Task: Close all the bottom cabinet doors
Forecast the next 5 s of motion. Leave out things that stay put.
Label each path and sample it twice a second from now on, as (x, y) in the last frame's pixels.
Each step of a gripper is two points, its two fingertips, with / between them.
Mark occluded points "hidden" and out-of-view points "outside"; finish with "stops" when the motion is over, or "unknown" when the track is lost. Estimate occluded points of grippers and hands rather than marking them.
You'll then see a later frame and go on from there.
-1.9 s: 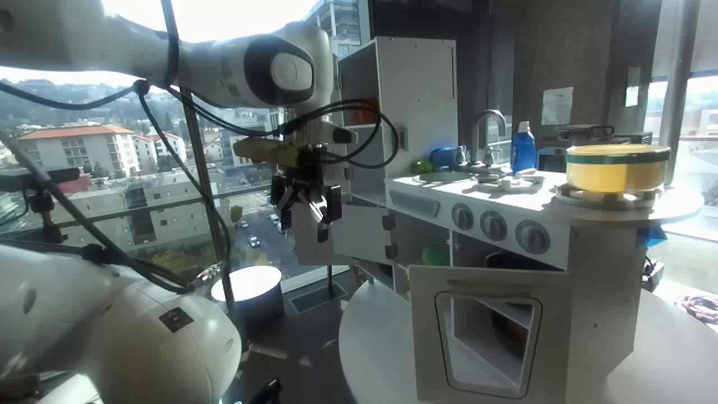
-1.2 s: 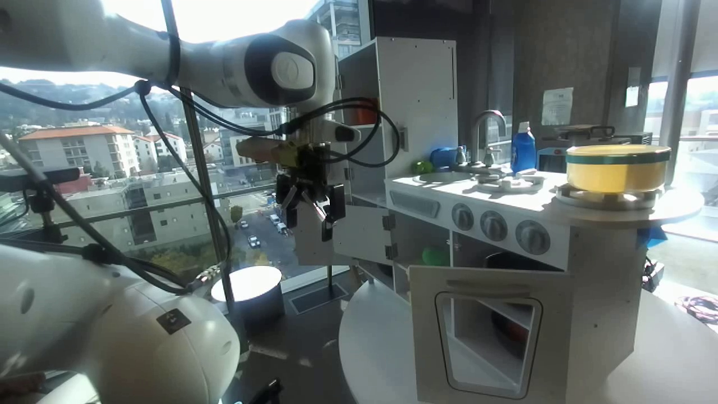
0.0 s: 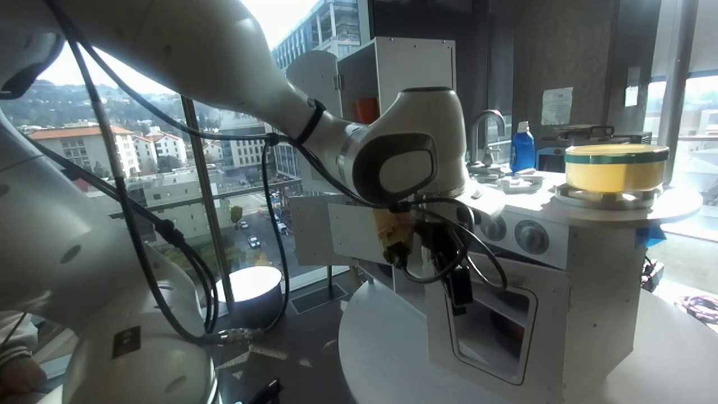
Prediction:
white oven door with window: (492, 333) (503, 316) stops
white cabinet door with grey handle: (360, 233) (360, 233) (360, 233) (360, 233) (360, 233) (360, 233) (358, 235) (355, 241) (364, 251) (368, 257) (362, 255)
gripper: (461, 312)/(443, 279) (422, 273)/(405, 247) (340, 238)/(327, 224) (314, 218)/(314, 204) (337, 208)/(343, 192) (338, 219)/(344, 203) (338, 225)/(345, 210) (329, 234)/(338, 224) (357, 240)/(363, 229) (349, 229)/(351, 224) (289, 247)/(286, 239)

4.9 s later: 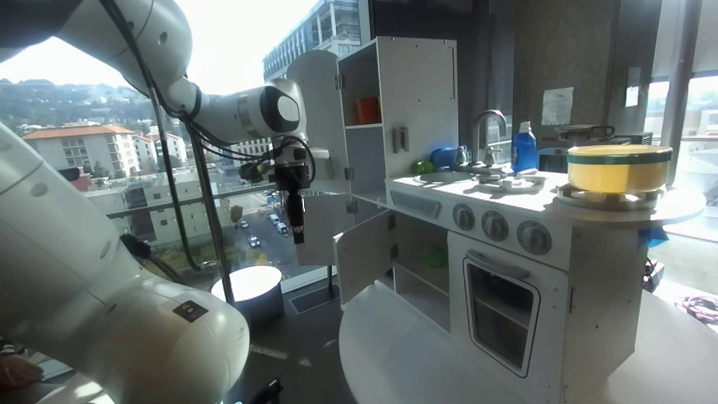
white cabinet door with grey handle: (363, 256) (358, 254) (361, 255) (366, 257) (390, 260) (408, 258) (416, 255) stops
gripper: (303, 243)/(301, 236) (289, 248)/(280, 237) (320, 234)/(306, 223) (353, 240)/(337, 234) (382, 240)/(367, 231) (412, 247)/(396, 236) (419, 244)/(405, 230) (422, 242)/(408, 228) (369, 273)/(358, 257) (309, 255)/(301, 243) (305, 200)/(298, 191)

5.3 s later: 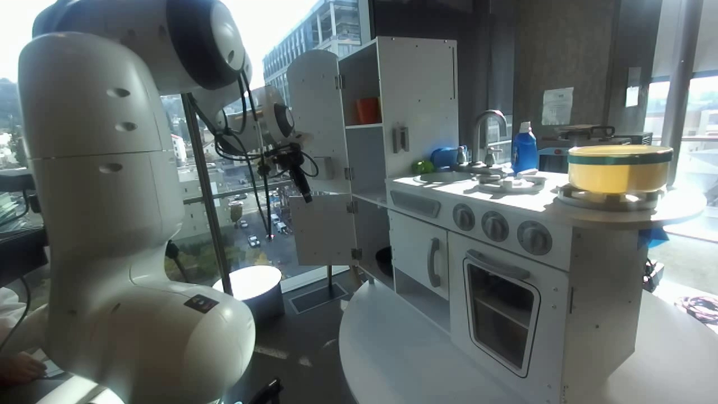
white toy freezer door with grey handle: (323, 230) (323, 230) (323, 230) (323, 229) (324, 230) (329, 238) (337, 246) (362, 247) (372, 245) stops
gripper: (310, 201)/(303, 191) (313, 202)/(308, 191) (311, 202)/(306, 191) (317, 202)/(312, 191) (320, 206)/(316, 196) (314, 211)/(313, 203) (328, 216)/(328, 213) (355, 213)/(353, 216) (375, 218)/(367, 215) (377, 211)/(366, 205) (358, 190)/(345, 182)

